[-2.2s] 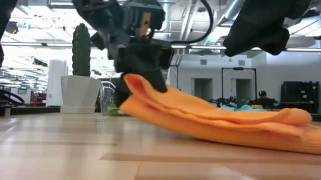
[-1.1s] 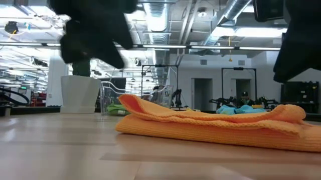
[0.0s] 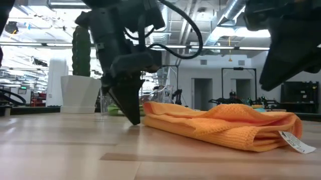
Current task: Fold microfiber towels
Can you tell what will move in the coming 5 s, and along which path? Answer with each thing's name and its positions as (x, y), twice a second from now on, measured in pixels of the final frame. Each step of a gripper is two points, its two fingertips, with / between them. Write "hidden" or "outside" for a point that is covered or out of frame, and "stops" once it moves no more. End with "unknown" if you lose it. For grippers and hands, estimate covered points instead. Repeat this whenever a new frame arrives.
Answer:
orange microfiber towel: (227, 127) (227, 127) (228, 129) (204, 131) (188, 132) (188, 132) (184, 134) (184, 123) (163, 98) (125, 71) (119, 67)
robot's left gripper: (136, 123)/(136, 123) (141, 80)/(141, 80) (148, 139)/(148, 139) (140, 121)/(140, 121) (165, 23)/(165, 23) (179, 69)/(179, 69) (170, 133)/(170, 133) (151, 109)/(151, 109) (112, 11)/(112, 11) outside (77, 0)/(77, 0)
robot's right gripper: (264, 84)/(266, 89) (234, 87)/(238, 92) (271, 133)/(275, 139) (233, 77)/(235, 89) (230, 69)/(228, 73) (222, 108)/(215, 112) (217, 139)/(214, 138) (214, 139)/(214, 139) (180, 74)/(180, 75) (136, 43)/(137, 44) (127, 46)/(127, 47)

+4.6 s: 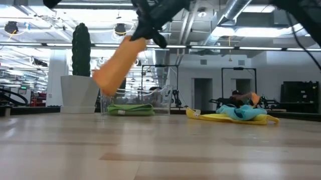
orange microfiber towel: (118, 66) (119, 67) (124, 90) (132, 100) (133, 104) stops
blue microfiber towel: (242, 112) (242, 112) (242, 112) (242, 112) (242, 112) (242, 112) (242, 112) (242, 113) (240, 112) (222, 102) (202, 84)
robot's left gripper: outside outside (77, 1)/(77, 1) (78, 1)/(78, 1) (76, 7)/(77, 4) (90, 25)/(93, 17) (101, 39)/(105, 31) (102, 41)/(106, 33) (102, 41)/(106, 33) (102, 41)/(106, 33) (123, 38)/(124, 29)
robot's right gripper: (131, 43)/(131, 44) (130, 52)/(131, 53) (137, 87)/(138, 88) (145, 89)/(147, 90) (163, 64)/(171, 68) (214, 61)/(222, 61) (232, 103)/(243, 102) (229, 116)/(239, 116) (227, 109)/(229, 109) (200, 83)/(200, 83) (193, 37)/(193, 37)

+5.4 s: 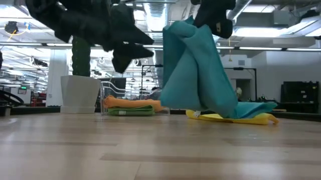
blue microfiber towel: (201, 78) (201, 73) (201, 71) (203, 70) (190, 67) (177, 65) (163, 57) (150, 58) (138, 61) (129, 78) (125, 104)
robot's left gripper: (153, 54)/(153, 44) (160, 75)/(161, 68) (172, 79)/(173, 73) (172, 86)/(172, 86) (160, 87)/(160, 87) (113, 28)/(113, 28) outside (90, 2)/(90, 2) outside (5, 35)/(5, 35) (73, 63)/(73, 63)
robot's right gripper: (193, 31)/(194, 32) (197, 25)/(197, 27) (194, 19)/(194, 21) (193, 17)/(194, 21) (194, 16)/(194, 16) outside outside outside outside (236, 31)/(236, 31) (204, 79)/(204, 79)

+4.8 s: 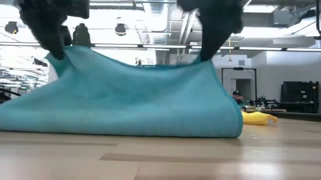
blue microfiber towel: (128, 102) (122, 106) (125, 109) (128, 112) (131, 118) (131, 123) (129, 123) (125, 124) (125, 124) (139, 125) (139, 125)
robot's left gripper: (61, 59)/(61, 59) (83, 67)/(83, 67) (72, 86)/(72, 86) (73, 93)/(73, 93) (85, 90)/(85, 89) (86, 90)/(86, 88) (102, 81)/(104, 79) (103, 96)/(104, 93) (95, 116)/(96, 116) (98, 125)/(98, 125) (98, 125)/(98, 125)
robot's right gripper: (206, 61)/(206, 61) (204, 93)/(204, 93) (203, 83)/(203, 83) (204, 90)/(204, 90) (203, 96)/(205, 96) (199, 97)/(203, 98) (200, 92)/(208, 92) (178, 77)/(184, 79) (193, 110)/(193, 111) (185, 89)/(186, 89) (194, 124)/(195, 124)

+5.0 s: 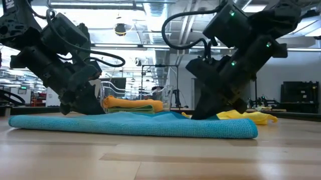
robot's left gripper: (98, 125)/(98, 125) (96, 119)/(96, 119) (97, 77)/(97, 77) (81, 69)/(81, 69) (74, 133)/(74, 133) (69, 139)/(69, 139) (67, 140)/(67, 140) (57, 147)/(57, 147) (60, 122)/(60, 122) (59, 98)/(59, 98) (103, 70)/(103, 70)
robot's right gripper: (194, 124)/(195, 124) (195, 98)/(196, 98) (192, 67)/(192, 69) (202, 107)/(203, 109) (209, 125)/(210, 126) (207, 68)/(207, 68) (225, 103)/(225, 103) (261, 144)/(261, 144) (248, 92)/(248, 94) (242, 96)/(242, 97) (251, 108)/(251, 108)

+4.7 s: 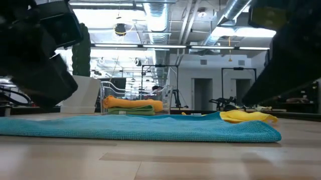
blue microfiber towel: (137, 127) (139, 127) (140, 127) (140, 127) (140, 127) (140, 127) (135, 122) (133, 113) (141, 110) (150, 107) (149, 109)
robot's left gripper: (69, 94)/(69, 94) (111, 71)/(111, 71) (116, 62)/(116, 62) (149, 86)/(149, 86) (138, 116)/(138, 116) (133, 124)/(133, 124) (132, 128)/(132, 128) (127, 135)/(127, 135) (124, 141)/(124, 141) (106, 106)/(106, 106) (151, 81)/(151, 81)
robot's right gripper: (245, 105)/(245, 105) (250, 130)/(250, 130) (247, 98)/(248, 99) (256, 91)/(246, 93) (285, 140)/(269, 134) (287, 153)/(277, 147) (226, 107)/(224, 107) (179, 78)/(179, 78) (221, 77)/(219, 77) (200, 74)/(200, 74) (196, 70)/(195, 70)

